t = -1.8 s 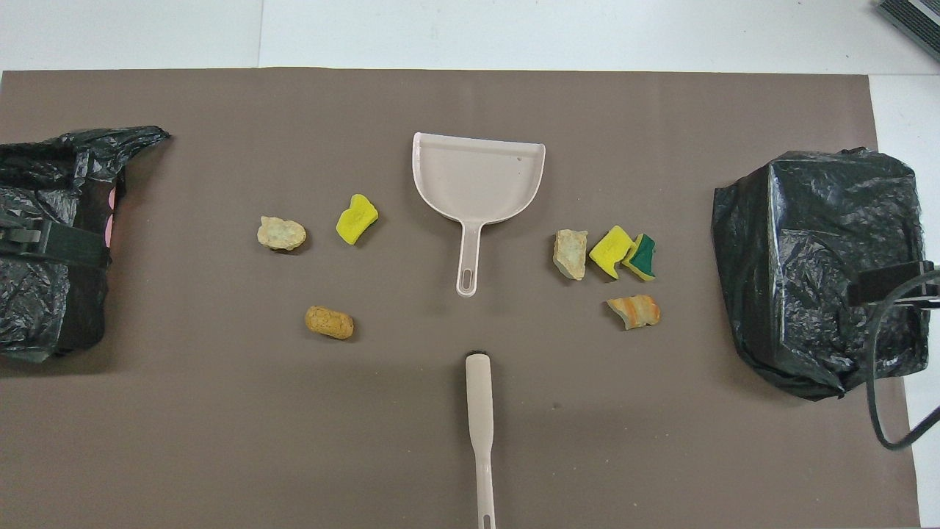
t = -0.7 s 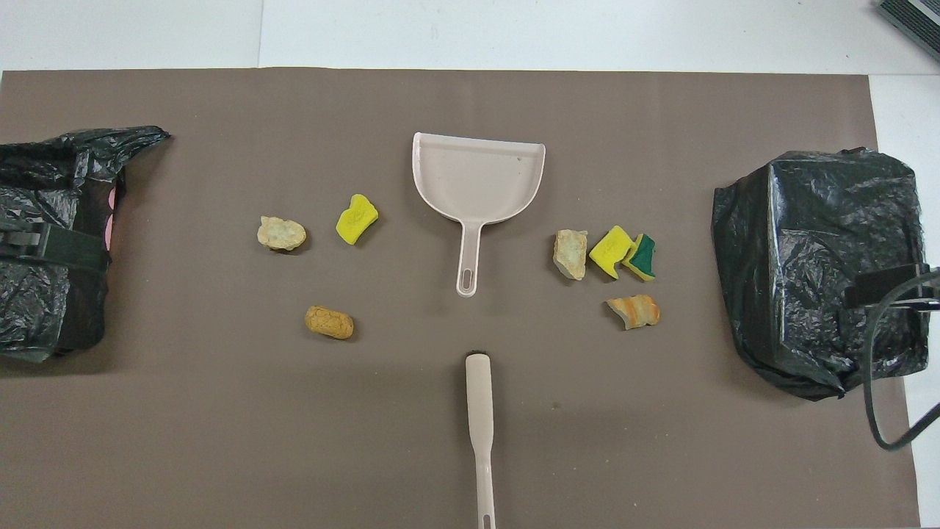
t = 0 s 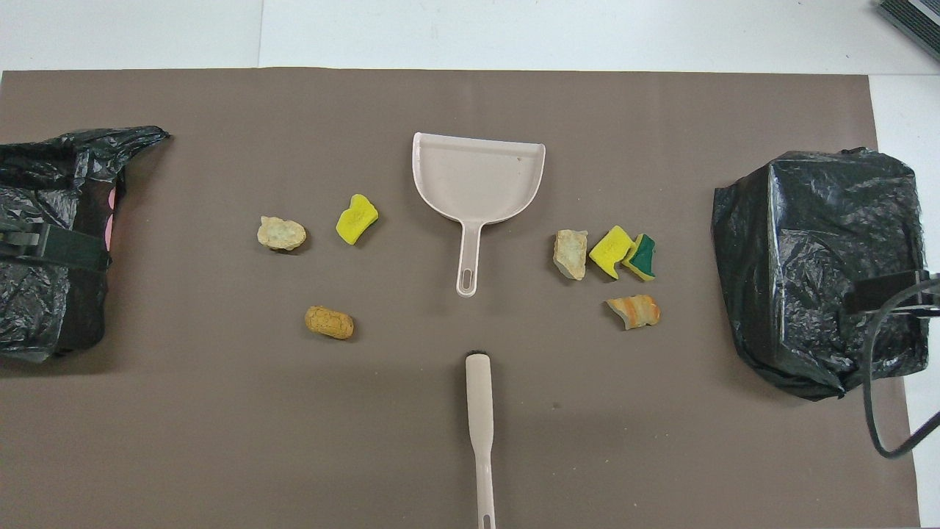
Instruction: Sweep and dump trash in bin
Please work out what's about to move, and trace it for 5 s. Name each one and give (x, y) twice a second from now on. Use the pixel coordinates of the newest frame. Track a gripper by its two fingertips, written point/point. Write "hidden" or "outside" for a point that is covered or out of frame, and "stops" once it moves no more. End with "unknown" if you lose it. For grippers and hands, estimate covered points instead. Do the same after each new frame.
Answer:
robot's left gripper: (97, 260)/(6, 253) (116, 263)/(26, 254) (154, 279)/(66, 266) (251, 306)/(168, 294) (355, 347)/(279, 338) (427, 395)/(358, 386) (496, 442)/(433, 435) (505, 471)/(447, 465) (504, 488)/(449, 484) (504, 484)/(461, 483) (489, 484)/(473, 484)
robot's right gripper: outside/(854, 302) outside/(853, 303) outside/(852, 303) outside/(851, 304) (922, 311)/(835, 307) (855, 278)/(777, 277) (773, 248)/(702, 243) (653, 236)/(591, 221) (563, 228)/(506, 210) (507, 232)/(454, 215) (502, 253)/(450, 238)

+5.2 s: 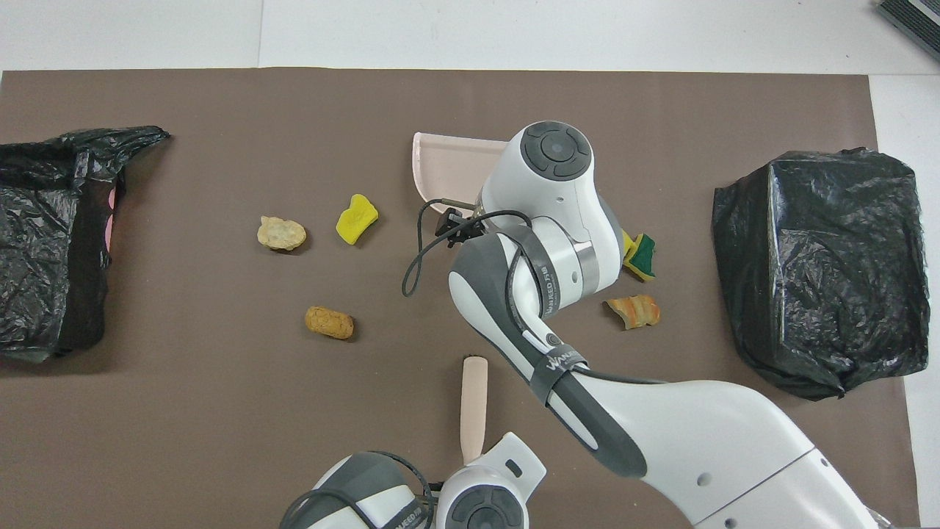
pale pink dustpan: (477, 188) (477, 188) (477, 188) (479, 187) (482, 182) (482, 174) (491, 235) (493, 275) (473, 288) stops
beige hand brush: (472, 444) (421, 411) (349, 349) (268, 290) (227, 268) (240, 270) (279, 270) (269, 254) (271, 250) (343, 271) (388, 304)
yellow sponge piece: (355, 219) (355, 219) (355, 219) (355, 219) (355, 219) (355, 219) (357, 219) (361, 219) (362, 219) (402, 235) (422, 263)
pale oval bread piece: (280, 234) (280, 234) (280, 234) (280, 234) (280, 234) (280, 234) (319, 235) (323, 236) (324, 237) (384, 265) (426, 308)
robot's left gripper: (480, 488)/(464, 487) (432, 456)/(415, 457) (360, 388)/(343, 389) (275, 327)/(258, 328) (218, 306)/(202, 308) (250, 308)/(234, 309) (289, 308)/(274, 309) (276, 291)/(261, 291) (272, 287)/(257, 286) (335, 308)/(323, 302) (372, 341)/(359, 333)
robot's right gripper: (503, 257)/(451, 242) (501, 257)/(453, 243) (491, 259)/(446, 249) (477, 258)/(459, 254) (475, 243)/(457, 242) (544, 240)/(527, 249) (582, 261)/(575, 279) (577, 281)/(573, 300) (551, 301)/(545, 319) (544, 301)/(537, 319) (544, 302)/(537, 320)

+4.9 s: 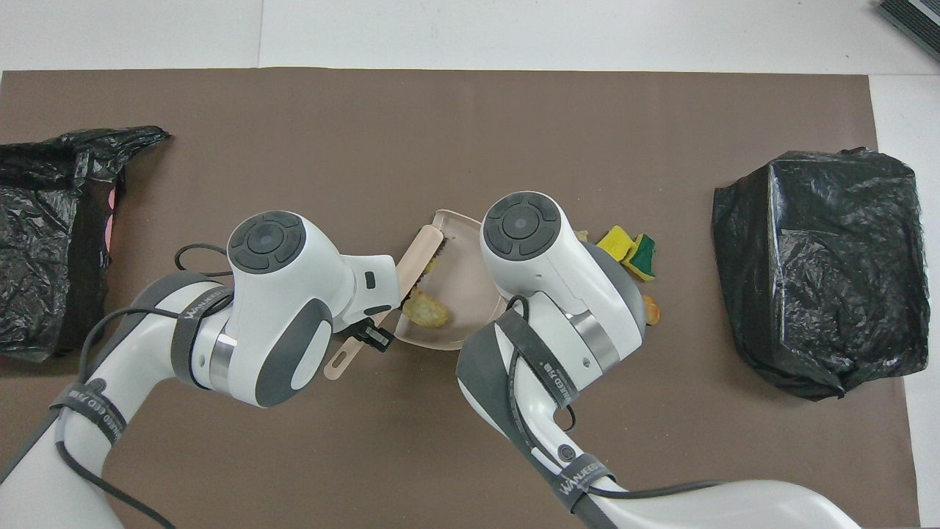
pale pink dustpan: (470, 285) (466, 284) (462, 290) (458, 292) (458, 292) (458, 292) (458, 292) (467, 288) (504, 269) (541, 250) (687, 246)
beige hand brush: (388, 300) (390, 327) (344, 339) (292, 365) (309, 361) (346, 361) (384, 362) (412, 369) (408, 395) (403, 421) (428, 469)
yellow sponge piece: (423, 263) (417, 262) (412, 264) (407, 266) (407, 266) (426, 262) (449, 257) (476, 248) (518, 228) (559, 209) (698, 198)
pale oval bread piece: (426, 310) (426, 299) (418, 302) (414, 304) (414, 304) (433, 306) (455, 307) (481, 305) (523, 288) (564, 271) (707, 269)
golden brown nugget: hidden hidden hidden (329, 319) (329, 319) (368, 304) (413, 286) (458, 267) (498, 247) (538, 228) (678, 224)
robot's left gripper: (373, 338)/(360, 330) (387, 367)/(371, 363) (355, 379)/(337, 380) (311, 398)/(294, 405) (330, 392)/(316, 401) (388, 385)/(373, 389) (420, 391)/(404, 390) (411, 397)/(395, 396) (383, 418)/(364, 418) (405, 468)/(387, 470) (444, 515)/(427, 516)
robot's right gripper: (544, 302)/(537, 320) (542, 300)/(535, 318) (535, 312)/(528, 329) (531, 313)/(524, 330) (531, 313)/(524, 329) (531, 313)/(524, 330) (531, 313)/(524, 330) (531, 313)/(524, 330) (536, 308)/(529, 325) (622, 284)/(613, 301) (804, 269)/(799, 289)

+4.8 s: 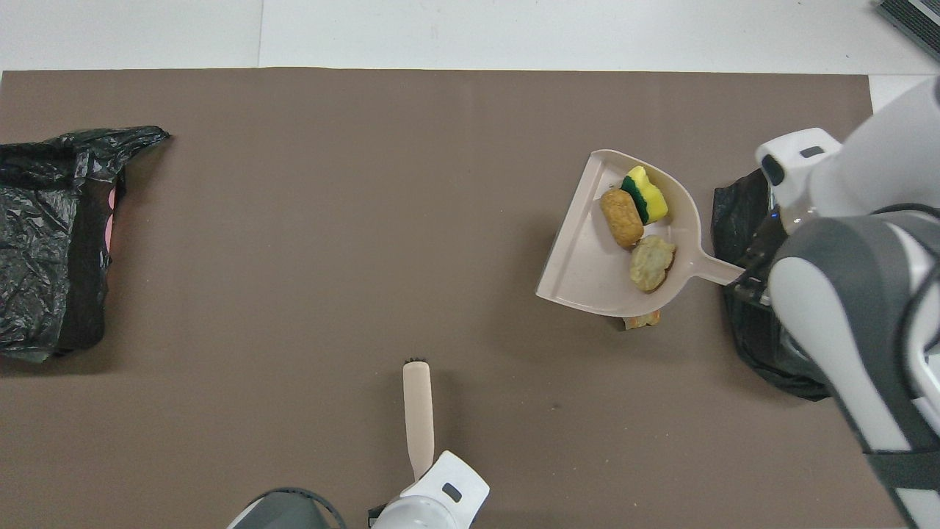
pale pink dustpan: (627, 240) (806, 261) (918, 288) (935, 266) (930, 267) (931, 260) (936, 251) (939, 254) (913, 264) (851, 254) (744, 203)
beige hand brush: (421, 454) (439, 496) (438, 503) (437, 501) (433, 494) (431, 485) stops
yellow sponge piece: (643, 194) (805, 206) (897, 235) (912, 215) (885, 220) (860, 241) (837, 241) (828, 241) hidden hidden (824, 240)
pale oval bread piece: (651, 262) (819, 285) (925, 303) (937, 279) (931, 272) (910, 279) (859, 291) (834, 291) hidden hidden hidden
golden brown nugget: (621, 217) (789, 237) (887, 267) (906, 247) (887, 249) (840, 268) (809, 273) (808, 273) (808, 273) hidden hidden
robot's left gripper: (435, 501)/(418, 503) outside outside outside outside (441, 522)/(417, 524) (438, 448)/(385, 448) (362, 327)/(296, 319) (213, 248)/(127, 238) (148, 220)/(55, 211) (125, 237)/(33, 230)
robot's right gripper: (739, 268)/(733, 288) (926, 284)/(925, 305) outside outside outside outside outside outside outside outside (867, 231)/(855, 254)

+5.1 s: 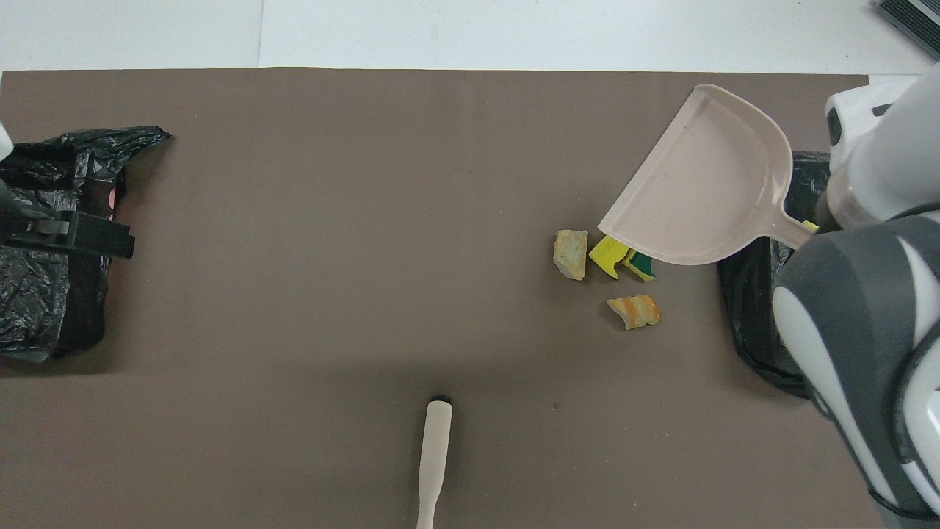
pale pink dustpan: (714, 187) (644, 180) (533, 169) (452, 199) (433, 203) (435, 207) stops
robot's left gripper: (125, 245)/(32, 237) (114, 254)/(22, 248) (112, 254)/(20, 248) (103, 256)/(11, 251) (99, 259)/(7, 252) (98, 260)/(7, 252) (100, 260)/(8, 252) (110, 254)/(20, 245) (241, 217)/(164, 209) (356, 210)/(287, 206) (441, 242)/(381, 236)
robot's right gripper: (829, 235)/(812, 255) (699, 258)/(677, 269) (553, 246)/(531, 246) (462, 267)/(442, 267) (448, 266)/(429, 266) (450, 272)/(428, 272) (476, 271)/(419, 271) (505, 321)/(436, 323) (464, 445)/(394, 443) (470, 511)/(407, 507) (451, 528)/(393, 521)

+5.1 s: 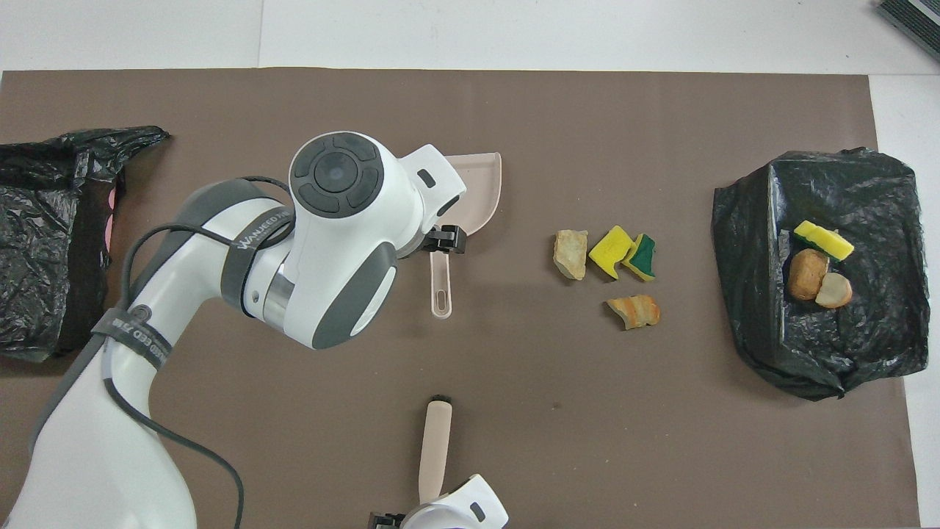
pale pink dustpan: (436, 210) (436, 210) (436, 210) (438, 210) (440, 209) (443, 198) (448, 204) (449, 228) (460, 247) (454, 281) (452, 284)
beige hand brush: (430, 480) (430, 480) (430, 480) (440, 476) (459, 467) (541, 429) (647, 361) (695, 319) (639, 306) (561, 310) (513, 319)
pale angular bread chunk: (570, 253) (570, 253) (570, 253) (570, 253) (570, 253) (570, 253) (570, 253) (570, 253) (556, 250) (517, 229) (493, 223)
angular yellow sponge piece: (609, 251) (609, 251) (609, 251) (609, 251) (609, 251) (609, 251) (609, 251) (609, 251) (588, 250) (529, 239) (492, 228)
green and yellow sponge piece: (640, 257) (640, 257) (640, 257) (640, 257) (640, 257) (640, 257) (640, 257) (640, 257) (611, 256) (536, 261) (491, 267)
orange striped bread piece: (634, 310) (634, 310) (634, 310) (634, 310) (634, 310) (634, 310) (634, 310) (634, 310) (606, 315) (550, 350) hidden
robot's left gripper: (446, 246)/(387, 240) (448, 260)/(393, 255) (463, 266)/(408, 262) (467, 272)/(419, 270) (455, 275)/(427, 274) (439, 267)/(420, 265) (396, 263)/(382, 249) (381, 271)/(372, 254) (389, 287)/(381, 269) (375, 308)/(371, 289) (375, 308)/(371, 289)
robot's right gripper: outside/(393, 522) outside outside outside (453, 525)/(436, 522) (546, 488)/(528, 485) (658, 406)/(641, 405) (712, 350)/(696, 351) (650, 341)/(635, 343) (568, 350)/(554, 350) (510, 362)/(495, 361)

